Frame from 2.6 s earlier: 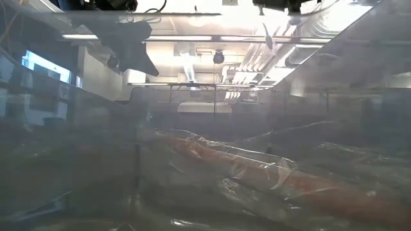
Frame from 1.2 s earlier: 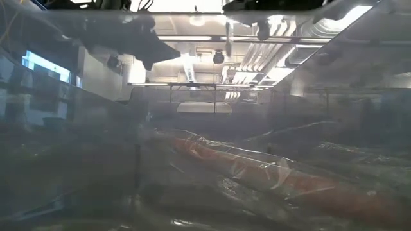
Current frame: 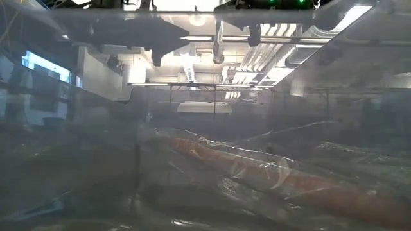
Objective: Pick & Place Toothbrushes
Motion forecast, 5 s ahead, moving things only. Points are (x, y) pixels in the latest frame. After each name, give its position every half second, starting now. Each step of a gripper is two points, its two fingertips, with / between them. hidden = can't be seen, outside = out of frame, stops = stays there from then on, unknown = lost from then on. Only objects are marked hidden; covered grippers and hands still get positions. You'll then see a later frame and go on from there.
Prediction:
wrapped toothbrush: (219, 34) (219, 33) (209, 33) (208, 35) (207, 36) (207, 37) (207, 37) (207, 38) (196, 48) (181, 62) hidden
robot's left gripper: (190, 41)/(190, 33) (207, 37)/(207, 28) (206, 42)/(206, 34) (207, 42)/(207, 34) (212, 44)/(212, 36) (212, 41)/(212, 40) (212, 41)/(212, 40) (212, 41)/(212, 40) (203, 37)/(203, 36) (179, 71)/(179, 71) (151, 96)/(152, 96)
robot's right gripper: (216, 11)/(216, 12) (215, 10)/(215, 11) (207, 16)/(207, 18) (206, 18)/(206, 19) (206, 19)/(206, 20) (205, 20)/(206, 22) (205, 20)/(206, 22) (203, 13)/(206, 24) outside/(231, 7) (237, 2)/(242, 11) (237, 8)/(241, 16)

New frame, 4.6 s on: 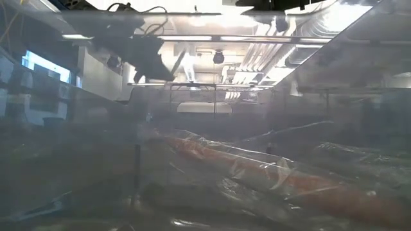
robot's left gripper: (172, 80)/(172, 80) (147, 98)/(148, 98) (140, 111)/(140, 111) (135, 117)/(136, 118) (136, 118)/(139, 119) (144, 118)/(145, 118) (148, 117)/(149, 116) (172, 92)/(172, 92) (173, 65)/(173, 64) (174, 52)/(174, 51) (173, 47)/(173, 46)
robot's right gripper: (237, 6)/(241, 15) (237, 8)/(241, 16) (237, 8)/(241, 16) (237, 8)/(241, 16) (237, 8)/(241, 15) (237, 8)/(241, 15) (237, 7)/(240, 14) (236, 5)/(239, 13) (236, 5)/(239, 13) (237, 10)/(238, 12) (245, 19)/(245, 19)

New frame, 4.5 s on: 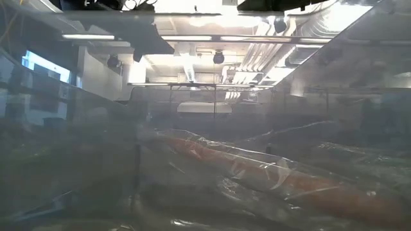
robot's right gripper: (237, 10)/(238, 12) (245, 19)/(245, 19) (271, 52)/(271, 53) (280, 59)/(280, 59) (326, 88)/(326, 88) (337, 99)/(342, 101) (336, 109)/(346, 112) (344, 130)/(354, 131) (347, 150)/(357, 149) (345, 150)/(355, 149) (347, 150)/(353, 149)

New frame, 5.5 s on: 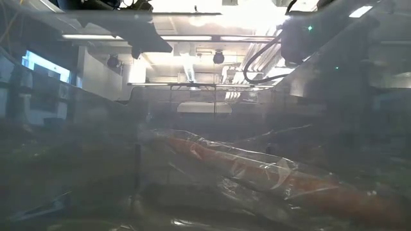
wrapped pink toothbrush: hidden hidden hidden hidden (267, 58) (270, 66) (265, 82) (266, 103) hidden hidden hidden
robot's right gripper: (350, 149)/(350, 149) (337, 121)/(337, 121) (317, 79)/(317, 79) (281, 60)/(281, 61) (267, 54)/(267, 54) (274, 64)/(275, 64) (267, 82)/(267, 82) (269, 102)/(269, 102) (276, 112)/(276, 112) (278, 117)/(278, 117) (277, 117)/(278, 117)

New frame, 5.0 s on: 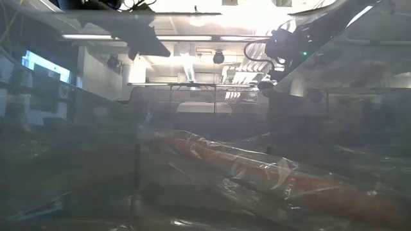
robot's left gripper: (169, 55)/(170, 54) (168, 58)/(168, 58) (168, 58)/(168, 58) (167, 59)/(167, 59) (167, 60)/(167, 59) (166, 62)/(166, 61) stops
robot's right gripper: (277, 117)/(278, 117) (272, 109)/(278, 110) (256, 72)/(259, 75) (247, 60)/(250, 65) (247, 61)/(249, 65) (266, 81)/(270, 85) (318, 106)/(325, 108) (342, 107)/(343, 109) (339, 122)/(336, 122) (335, 138)/(332, 137) (336, 158)/(334, 155)

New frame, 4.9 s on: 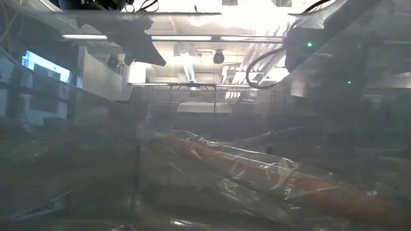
wrapped gray toothbrush: hidden hidden hidden hidden (248, 56) (218, 35) (214, 31) (211, 29) (209, 27) (202, 26) (198, 27)
robot's left gripper: (165, 64)/(165, 63) (164, 65)/(164, 65) (164, 65)/(164, 65) (164, 65)/(164, 65) (164, 65)/(164, 65) (164, 65)/(164, 65) (180, 29)/(180, 28) (197, 33)/(197, 32) (199, 32)/(199, 25) (204, 36)/(205, 29) (206, 35)/(207, 29)
robot's right gripper: (336, 156)/(333, 153) (331, 153)/(331, 153) (310, 129)/(309, 129) (260, 78)/(260, 78) (222, 31)/(222, 31) (206, 0)/(206, 0) outside outside outside outside outside

